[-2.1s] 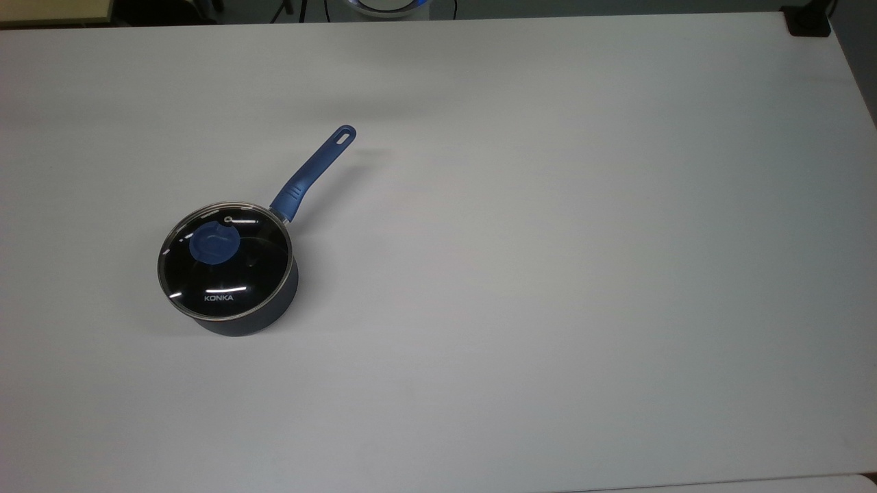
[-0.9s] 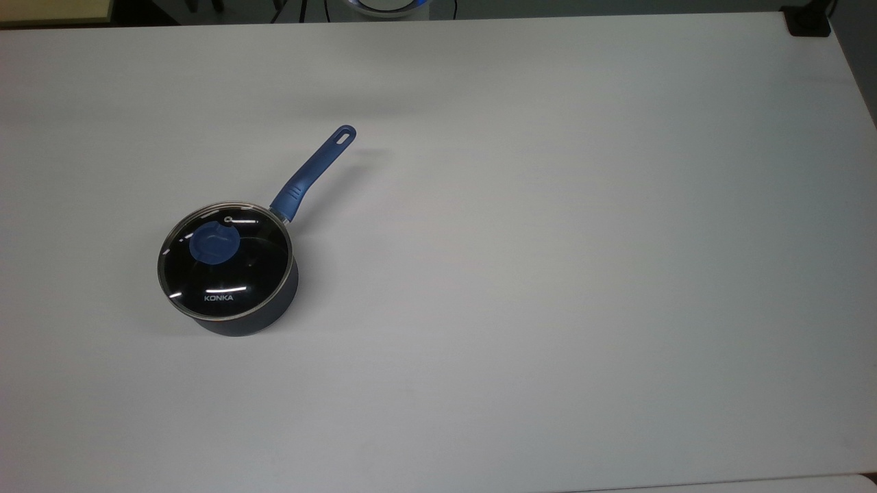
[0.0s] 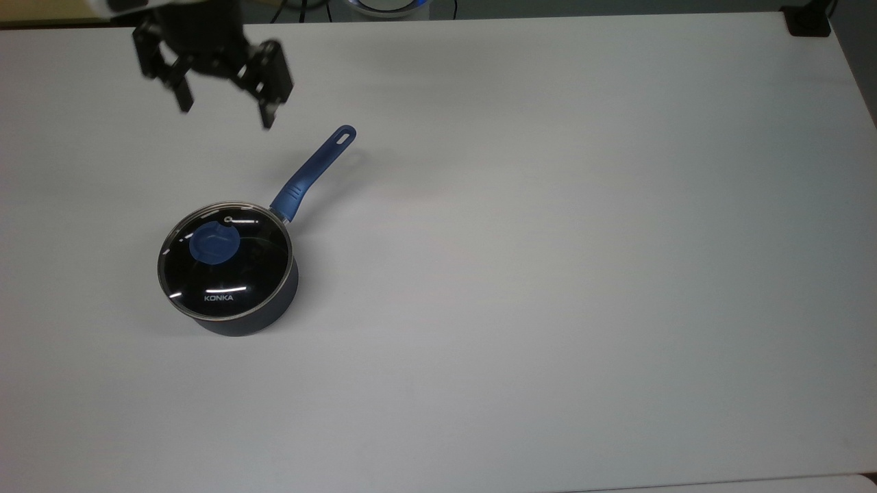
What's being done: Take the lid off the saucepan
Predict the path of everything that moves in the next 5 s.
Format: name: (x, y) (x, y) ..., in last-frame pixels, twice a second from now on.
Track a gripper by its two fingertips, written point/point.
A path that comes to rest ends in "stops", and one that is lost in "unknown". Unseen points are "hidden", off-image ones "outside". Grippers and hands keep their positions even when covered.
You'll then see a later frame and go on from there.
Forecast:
black two-finger robot gripper: (185, 110)/(266, 126) (144, 167)/(221, 187) (145, 199)/(221, 219) (158, 228)/(231, 248) (164, 230)/(238, 251) (168, 233)/(242, 252) (175, 237)/(248, 255) (182, 241)/(250, 257) (186, 242)/(244, 257) (186, 241)/(239, 256) (193, 237)/(247, 251)

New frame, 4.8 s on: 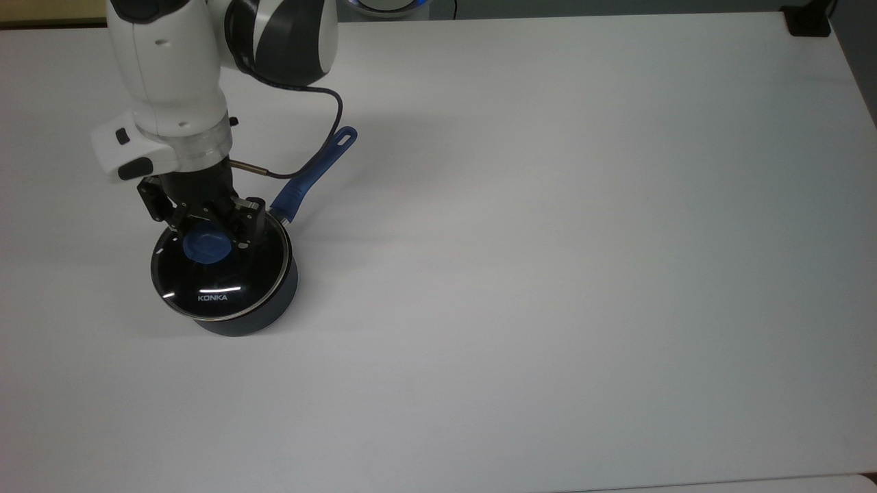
glass lid with blue knob: (218, 260) (242, 254) (291, 251) (386, 248) (451, 238) (455, 210) (445, 181) (424, 162) (426, 144) (421, 137) (422, 138)
black two-finger robot gripper: (184, 240)/(236, 255) (206, 234)/(262, 247) (256, 236)/(315, 244) (354, 240)/(412, 243) (425, 233)/(478, 230) (430, 207)/(481, 203) (422, 177)/(470, 172) (402, 158)/(449, 154) (404, 140)/(449, 135) (400, 134)/(444, 128) (400, 133)/(444, 127)

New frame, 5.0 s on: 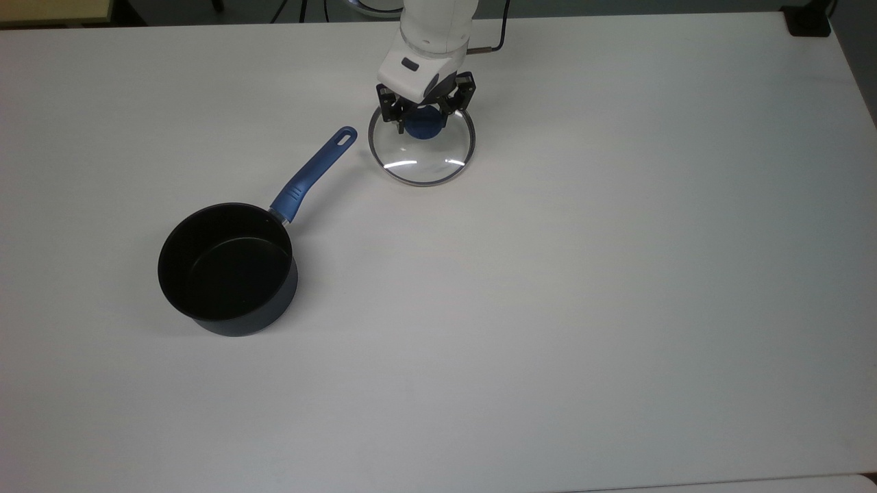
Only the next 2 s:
black two-finger robot gripper: (400, 133)/(444, 127) (400, 134)/(444, 127) (387, 137)/(443, 129) (375, 120)/(437, 113) (358, 80)/(432, 77)

